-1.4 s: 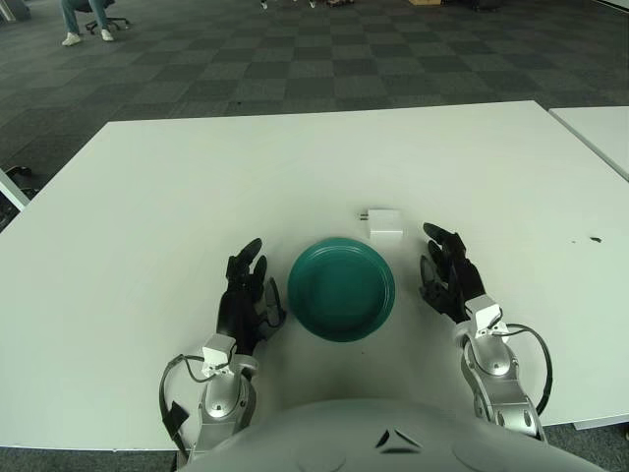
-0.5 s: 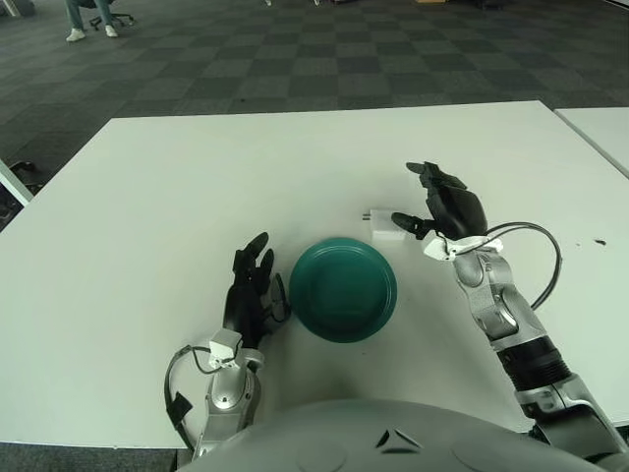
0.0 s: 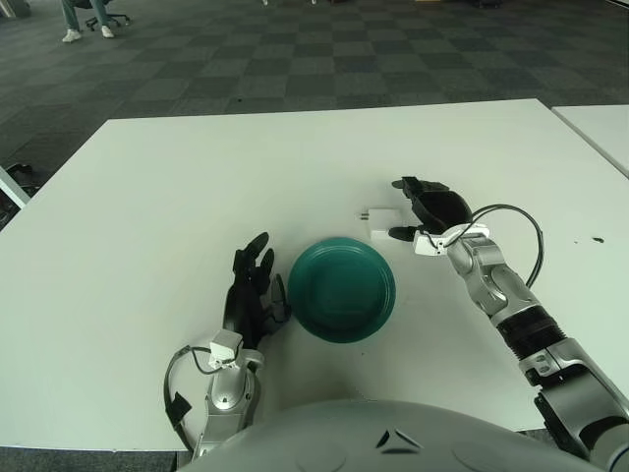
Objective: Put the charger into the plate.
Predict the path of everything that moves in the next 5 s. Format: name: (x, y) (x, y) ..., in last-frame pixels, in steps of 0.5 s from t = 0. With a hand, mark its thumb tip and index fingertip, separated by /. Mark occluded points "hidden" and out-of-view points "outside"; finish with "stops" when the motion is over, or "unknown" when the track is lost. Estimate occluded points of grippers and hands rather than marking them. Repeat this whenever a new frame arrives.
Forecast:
white charger: (384, 224) (383, 222) (382, 221) (381, 219) (381, 218) (380, 220) (382, 223) (384, 225) (391, 209) (379, 196) (361, 215)
right robot hand: (389, 232)/(392, 184) (385, 234)/(387, 188) (381, 236)/(382, 192) (374, 238)/(374, 195) (371, 236)/(371, 196) (374, 237)/(371, 202) (377, 241)/(372, 204) (381, 244)/(373, 207) (386, 230)/(379, 192) (371, 221)/(365, 178) (358, 240)/(345, 194)

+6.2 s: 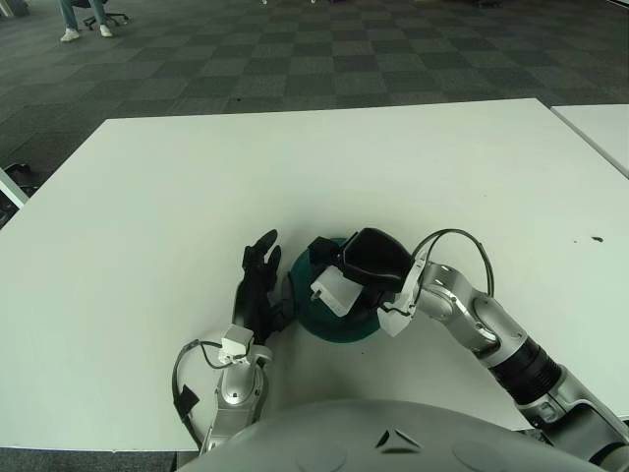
right robot hand: (353, 310)/(316, 268) (352, 311)/(316, 269) (352, 312)/(317, 270) (349, 312)/(317, 269) (336, 309)/(313, 263) (335, 303)/(309, 256) (351, 274)/(322, 230) (396, 240)/(372, 209) (426, 229)/(402, 211) (436, 230)/(412, 214) (436, 234)/(414, 215)

